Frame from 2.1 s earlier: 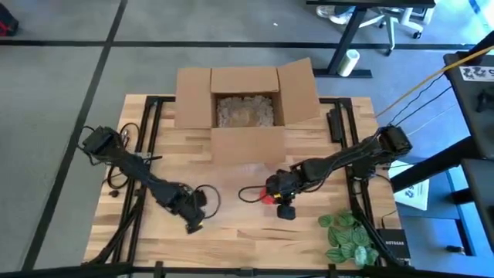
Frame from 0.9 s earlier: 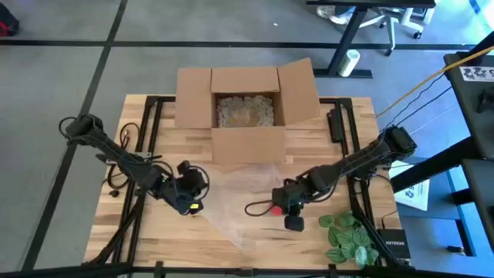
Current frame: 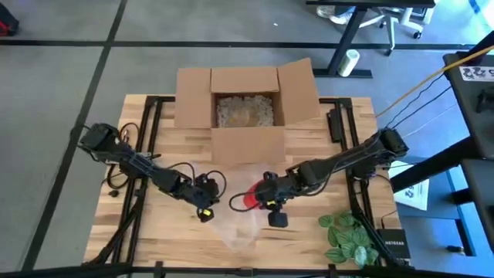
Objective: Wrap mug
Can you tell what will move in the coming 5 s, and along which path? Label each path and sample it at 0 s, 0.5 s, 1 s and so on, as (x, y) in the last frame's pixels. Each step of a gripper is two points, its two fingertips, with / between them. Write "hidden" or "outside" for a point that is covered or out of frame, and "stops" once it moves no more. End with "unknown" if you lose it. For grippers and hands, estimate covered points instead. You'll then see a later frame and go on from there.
red and white mug: (256, 196) (252, 196) (262, 193) (256, 193) (237, 201) (232, 206) (236, 206) (240, 201) (244, 184) (247, 176) (254, 186)
bubble wrap sheet: (240, 202) (236, 202) (224, 209) (207, 219) (204, 219) (204, 219) (204, 219) (204, 218) (199, 214) (197, 212) (207, 213)
left gripper: (219, 200)/(217, 202) (225, 197)/(222, 199) (211, 208)/(210, 215) (203, 210)/(206, 222) (205, 199)/(208, 207) (212, 205)/(215, 213) (212, 210)/(213, 215) (200, 218)/(199, 221) (191, 235)/(189, 237) (180, 243)/(177, 245) (178, 221)/(176, 223)
right gripper: (258, 191)/(261, 198) (254, 191)/(257, 198) (262, 189)/(265, 196) (256, 189)/(259, 197) (239, 194)/(242, 202) (234, 199)/(237, 206) (237, 200)/(240, 207) (241, 195)/(244, 202) (245, 180)/(246, 187) (248, 173)/(249, 180) (256, 183)/(256, 190)

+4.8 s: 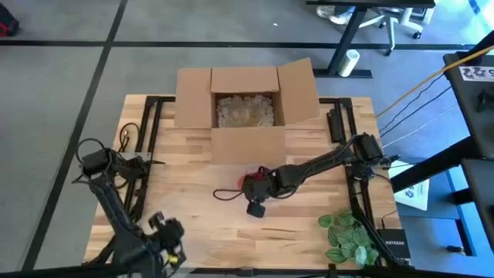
red and white mug: (250, 182) (260, 192) (247, 202) (241, 205) hidden hidden hidden hidden (235, 212) stops
bubble wrap sheet: (201, 212) (216, 213) stops
left gripper: (170, 223)/(168, 225) (191, 217)/(188, 219) (200, 208)/(198, 211) (211, 201)/(210, 204) (193, 217)/(191, 220) (181, 227)/(179, 229) (181, 227)/(179, 229) (181, 227)/(179, 229) (183, 228)/(181, 231) (184, 230)/(182, 233) (187, 222)/(186, 225)
right gripper: (252, 178)/(252, 186) (262, 189)/(262, 197) (249, 198)/(249, 205) (243, 200)/(243, 208) (240, 203)/(240, 211) (237, 205)/(237, 213) (237, 204)/(237, 214) (236, 201)/(236, 216) (242, 193)/(243, 211) (253, 199)/(254, 218) (268, 201)/(269, 216)

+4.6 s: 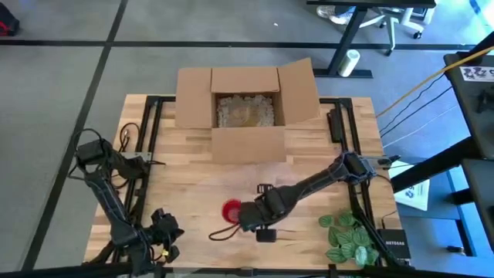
bubble wrap sheet: (215, 216) (215, 216) (216, 216) (217, 215) (217, 215) (217, 215) (217, 215) (217, 215) (225, 214) (235, 211) (243, 209)
left gripper: (184, 231)/(182, 233) (188, 220)/(187, 222) (192, 209)/(192, 212) (195, 198)/(198, 201) (189, 205)/(189, 208) (181, 208)/(181, 211) (176, 205)/(175, 209) (173, 202)/(172, 205) (193, 201)/(192, 203) (215, 200)/(214, 202) (227, 198)/(226, 201)
right gripper: (255, 202)/(256, 220) (271, 201)/(272, 215) (286, 199)/(288, 210) (301, 198)/(303, 205) (298, 197)/(300, 200) (296, 194)/(297, 196) (295, 192)/(296, 195) (295, 192)/(296, 195) (295, 190)/(296, 193) (294, 188)/(295, 191) (282, 190)/(283, 194)

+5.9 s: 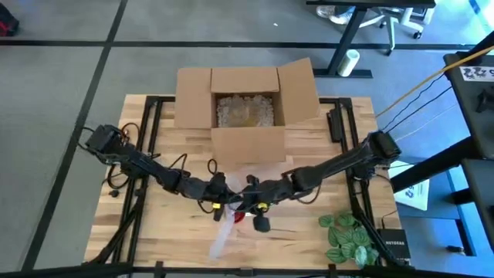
left gripper: (242, 197)/(242, 200) (239, 195)/(237, 200) (235, 194)/(233, 200) (219, 205)/(217, 212) (203, 225)/(200, 233) (197, 237)/(194, 245) (205, 240)/(202, 249) (218, 232)/(214, 242) (226, 219)/(224, 227) (230, 211)/(229, 216) (229, 214)/(228, 220)
right gripper: (234, 196)/(237, 209) (234, 196)/(235, 209) (234, 197)/(233, 209) (234, 199)/(233, 207) (234, 202)/(234, 209) (234, 205)/(233, 212) (232, 207)/(231, 214) (230, 206)/(229, 213) (231, 204)/(230, 213) (231, 203)/(230, 218) (227, 202)/(227, 219)

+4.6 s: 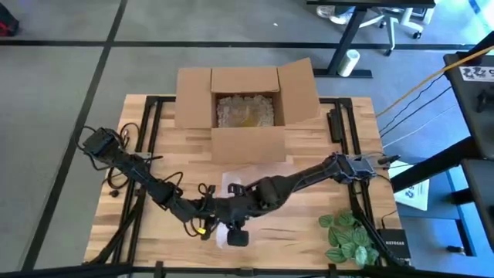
left gripper: (231, 210)/(230, 215) (228, 215)/(227, 221) (217, 208)/(215, 218) (213, 209)/(211, 218) (209, 210)/(208, 218) (207, 206)/(207, 214) (208, 199)/(209, 206) (212, 195)/(213, 204) (217, 192)/(217, 204) (220, 193)/(219, 205) (224, 197)/(223, 206)

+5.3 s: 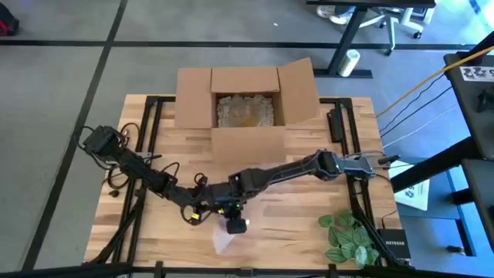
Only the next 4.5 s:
bubble wrap sheet: (240, 203) (240, 203) (242, 204) (244, 207) (247, 210) (249, 211) (249, 215) (249, 221) (248, 236) (247, 241)
left gripper: (226, 199)/(225, 206) (223, 192)/(224, 202) (218, 181)/(221, 197) (219, 191)/(219, 204) (220, 201)/(217, 211) (221, 205)/(217, 212) stops
right gripper: (225, 202)/(224, 212) (225, 202)/(224, 212) (226, 202)/(225, 212) (228, 201)/(227, 211) (229, 200)/(228, 209) (230, 193)/(230, 201) (232, 191)/(232, 198) (233, 194)/(233, 200) (229, 204)/(229, 210) (225, 209)/(225, 215)

